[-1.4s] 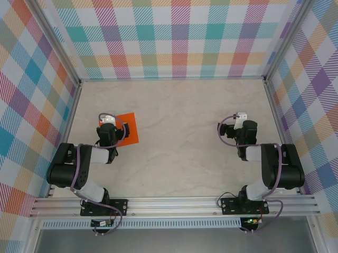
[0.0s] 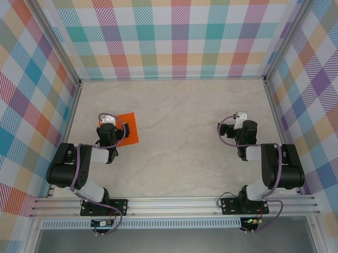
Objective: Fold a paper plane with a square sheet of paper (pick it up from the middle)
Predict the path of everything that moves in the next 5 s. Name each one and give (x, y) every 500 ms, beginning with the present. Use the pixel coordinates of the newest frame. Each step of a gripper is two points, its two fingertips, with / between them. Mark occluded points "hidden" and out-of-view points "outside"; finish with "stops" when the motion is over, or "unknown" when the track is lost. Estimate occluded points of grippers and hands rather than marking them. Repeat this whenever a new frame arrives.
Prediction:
orange square paper sheet: (118, 131) (118, 131) (118, 131) (121, 132) (129, 135) (137, 138) (142, 141) (147, 144) (159, 148) (169, 152) (171, 153)
robot's left gripper: (106, 126)/(123, 124) (103, 123)/(122, 120) (102, 120)/(117, 110) (118, 129)/(132, 119) (124, 133)/(136, 122) (142, 140)/(153, 129) (141, 140)/(154, 130) (120, 145)/(134, 135) (118, 150)/(133, 140) (122, 152)/(137, 142) (125, 156)/(139, 147)
robot's right gripper: (221, 123)/(238, 122) (222, 119)/(239, 119) (216, 120)/(230, 126) (212, 132)/(223, 140) (208, 139)/(218, 147) (193, 145)/(205, 153) (174, 139)/(188, 145) (148, 140)/(162, 142) (151, 143)/(164, 145) (171, 153)/(186, 154) (163, 145)/(177, 147)

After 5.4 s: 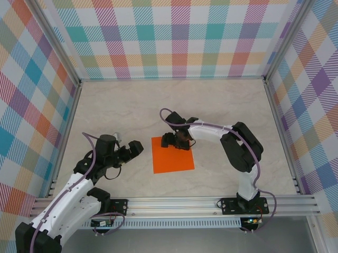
robot's left gripper: (128, 156)/(141, 147) (130, 156)/(143, 146) (131, 156)/(143, 146) (139, 159)/(152, 151) (136, 158)/(150, 149) (131, 159)/(145, 149) (126, 158)/(139, 147) (126, 159)/(140, 148) (128, 161)/(142, 150) stops
robot's right gripper: (166, 146)/(180, 148) (169, 142)/(187, 143) (178, 136)/(197, 139) (173, 144)/(191, 147) (171, 148)/(189, 151) (171, 151)/(188, 153) (172, 152)/(188, 152) (171, 148)/(188, 149) (166, 151)/(185, 150) (166, 154)/(184, 154) (167, 154)/(184, 154)

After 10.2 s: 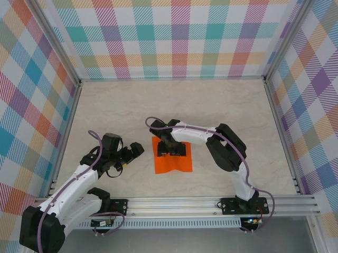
orange square paper sheet: (173, 153) (172, 154) (172, 154) (169, 151) (165, 146) (161, 149) (165, 152) stops
robot's left gripper: (128, 161)/(142, 151) (128, 161)/(142, 151) (128, 161)/(141, 151) (128, 162)/(142, 151) (128, 162)/(141, 151) (129, 160)/(142, 150) (137, 160)/(149, 151) (147, 156)/(159, 149) (151, 156)/(161, 151) (149, 154)/(159, 149) (148, 154)/(158, 148)
robot's right gripper: (164, 156)/(179, 156) (161, 151)/(179, 151) (163, 151)/(181, 151) (165, 152)/(177, 151) (169, 146)/(174, 146) (158, 140)/(163, 142) (164, 146)/(173, 150) (171, 146)/(183, 151) (167, 150)/(180, 155) (168, 151)/(181, 155) (170, 151)/(183, 155)

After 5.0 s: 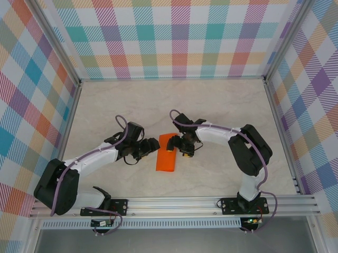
robot's left gripper: (148, 154)/(158, 148) (146, 154)/(157, 148) (146, 156)/(157, 150) (146, 156)/(157, 151) (140, 153)/(151, 146) (140, 154)/(151, 147) (144, 154)/(154, 148) (146, 154)/(156, 148) (150, 155)/(158, 150) (158, 151)/(159, 151) (162, 150)/(162, 150)

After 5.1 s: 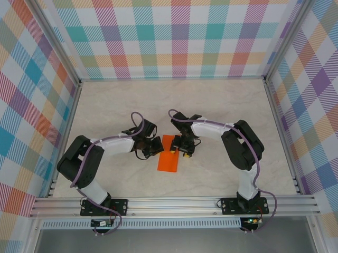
robot's right gripper: (174, 152)/(184, 155) (174, 152)/(184, 155) (176, 145)/(180, 146) (174, 152)/(175, 152) (177, 157)/(178, 157) (172, 154)/(174, 155) (176, 159)/(177, 160) (173, 163)/(174, 163) (172, 163)/(174, 163) (172, 168)/(174, 169) (171, 168)/(173, 169)

